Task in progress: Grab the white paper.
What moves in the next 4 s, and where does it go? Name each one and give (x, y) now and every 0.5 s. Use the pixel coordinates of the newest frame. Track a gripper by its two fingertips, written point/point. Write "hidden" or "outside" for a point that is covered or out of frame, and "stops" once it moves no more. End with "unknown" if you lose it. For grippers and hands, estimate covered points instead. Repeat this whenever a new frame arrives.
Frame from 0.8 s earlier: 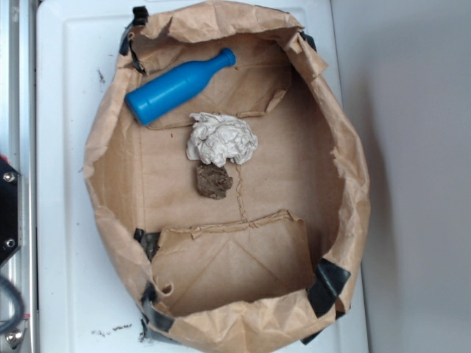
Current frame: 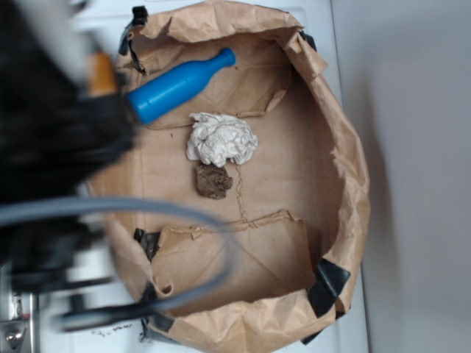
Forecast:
black robot gripper: (48, 132)/(114, 152) (213, 126)/(280, 154) (234, 123)/(299, 153) (219, 119)/(281, 151) (203, 99)/(263, 130) (187, 70)/(245, 100) (182, 106)/(235, 134) (195, 119)/(239, 143) (208, 133)/(244, 153)

